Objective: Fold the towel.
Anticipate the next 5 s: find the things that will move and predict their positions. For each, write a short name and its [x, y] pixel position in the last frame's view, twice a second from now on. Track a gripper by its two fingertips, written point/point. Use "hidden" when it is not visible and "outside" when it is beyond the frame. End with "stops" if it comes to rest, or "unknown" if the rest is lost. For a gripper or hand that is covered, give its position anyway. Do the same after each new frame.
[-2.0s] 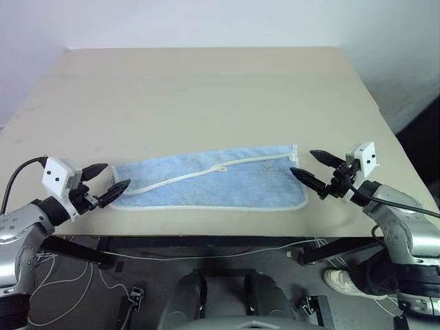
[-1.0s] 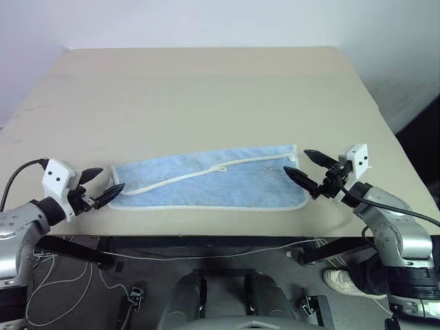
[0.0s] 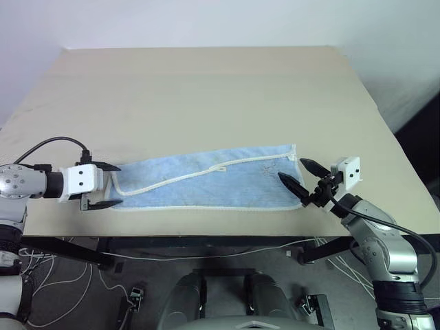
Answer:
light blue towel: [212, 180] [212, 180] [211, 180] [210, 179] [211, 180] [211, 180] [211, 179] [204, 152] [208, 101] [211, 160] [213, 174]
left gripper: [121, 170]/[123, 201] [123, 178]/[122, 191] [123, 175]/[122, 179] [115, 164]/[115, 167] [122, 165]/[122, 168] [124, 166]/[124, 170] [124, 166]/[125, 169] [93, 107]/[96, 111] [82, 76]/[86, 79] [92, 165]/[96, 168] [96, 170]/[100, 173]
right gripper: [300, 159]/[278, 173] [299, 158]/[277, 172] [298, 157]/[276, 172] [296, 136]/[276, 161] [298, 131]/[285, 159] [291, 137]/[285, 155] [286, 147]/[287, 151] [302, 106]/[302, 109] [328, 68]/[328, 71] [328, 161]/[327, 165] [322, 172]/[322, 176]

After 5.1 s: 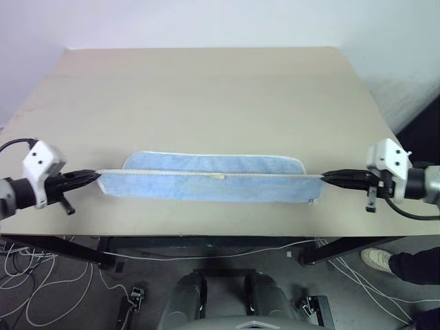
light blue towel: [213, 177] [212, 171] [212, 171] [211, 170] [211, 170] [211, 170] [211, 170] [229, 170] [248, 170] [237, 170] [230, 171]
left gripper: [97, 171]/[100, 175] [117, 149]/[120, 152] [106, 148]/[118, 152] [88, 141]/[111, 149] [97, 139]/[123, 151] [128, 148]/[150, 165] [159, 158]/[176, 179] [173, 163]/[188, 185] [177, 165]/[191, 187] [180, 168]/[195, 190] [181, 170]/[196, 192]
right gripper: [321, 175]/[320, 179] [305, 155]/[304, 158] [314, 156]/[305, 162] [326, 156]/[308, 165] [321, 169]/[304, 172] [310, 172]/[299, 173] [299, 176]/[294, 174] [313, 174]/[312, 171] [323, 167]/[321, 166] [281, 168]/[278, 170] [254, 178]/[251, 182]

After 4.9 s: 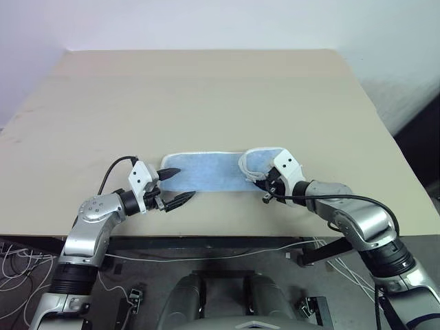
light blue towel: [230, 171] [230, 171] [230, 171] [230, 171] [230, 171] [232, 172] [230, 172] [185, 168] [196, 165] [199, 169] [199, 170]
left gripper: [181, 170]/[196, 192] [181, 170]/[196, 192] [174, 167]/[192, 182] [167, 179]/[186, 181] [177, 186]/[185, 182] [176, 179]/[185, 166] [168, 176]/[170, 173] [116, 159]/[118, 156] [179, 149]/[182, 149] [217, 173]/[221, 174] [204, 158]/[222, 168]
right gripper: [255, 179]/[252, 181] [251, 174]/[244, 183] [268, 153]/[260, 160] [258, 163]/[255, 166] [267, 142]/[264, 144] [271, 136]/[268, 139] [276, 144]/[273, 146] [278, 144]/[276, 147] stops

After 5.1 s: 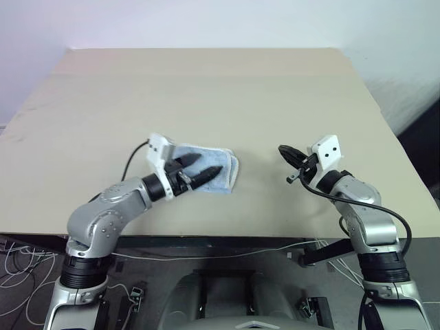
light blue towel: [199, 170] [199, 170] [199, 170] [199, 170] [198, 169] [196, 168] [194, 167] [269, 158] [340, 156] [342, 161] [342, 161]
left gripper: [201, 155]/[223, 166] [197, 158]/[204, 162] [183, 156]/[187, 159] [154, 144]/[159, 146] [147, 151]/[152, 153] [150, 153]/[155, 155] [153, 154]/[157, 156] [169, 156]/[173, 158] [187, 157]/[191, 160] [192, 158]/[196, 161] [178, 156]/[183, 158]
right gripper: [280, 145]/[278, 148] [228, 155]/[226, 159] [225, 164]/[221, 169] [234, 163]/[230, 165] [227, 174]/[224, 169] [220, 171]/[218, 167] [213, 168]/[211, 165] [286, 165]/[284, 162] [354, 169]/[353, 165] [371, 168]/[371, 159] [358, 152]/[349, 144]

